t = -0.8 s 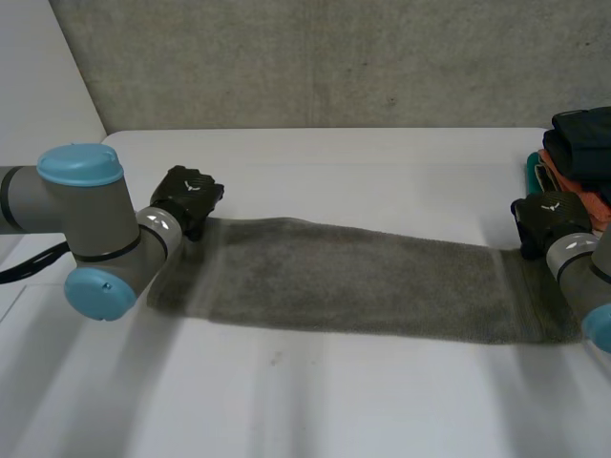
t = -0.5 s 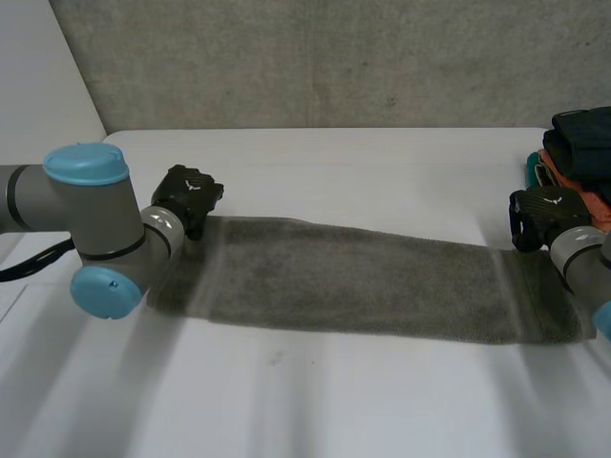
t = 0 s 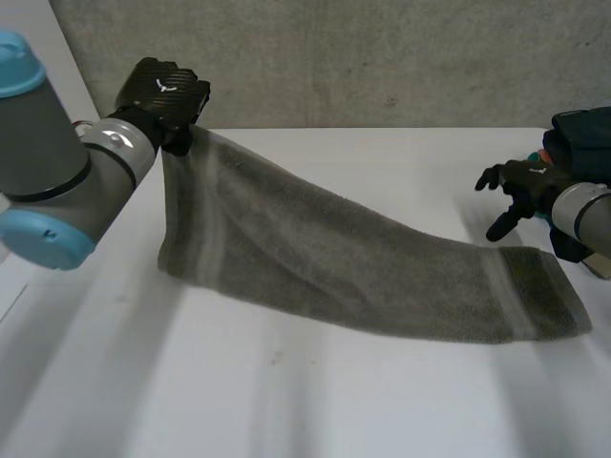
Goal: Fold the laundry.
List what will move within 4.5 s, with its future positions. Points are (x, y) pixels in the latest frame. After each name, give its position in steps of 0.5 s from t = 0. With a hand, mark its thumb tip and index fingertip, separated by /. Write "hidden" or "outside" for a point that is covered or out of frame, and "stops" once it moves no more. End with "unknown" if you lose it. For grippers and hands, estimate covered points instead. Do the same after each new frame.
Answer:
gray towel: (334, 255) (336, 249) (330, 117) (327, 180) (330, 224) (331, 227) (336, 215) (342, 200) (327, 200) (307, 204)
left robot hand: (182, 144)/(194, 125) (175, 148)/(188, 126) outside (150, 176)/(152, 165) (149, 181)/(152, 169) (147, 183)/(150, 171) (141, 152)/(146, 138) (132, 113)/(141, 98) (133, 158)/(142, 144) (136, 225)/(144, 212)
right robot hand: (491, 238)/(478, 188) (484, 230)/(476, 201) outside (464, 256)/(453, 239) (471, 257)/(447, 223) (473, 267)/(457, 246) (500, 206)/(488, 189) (534, 127)/(524, 109) (513, 163)/(502, 145) (479, 229)/(467, 210)

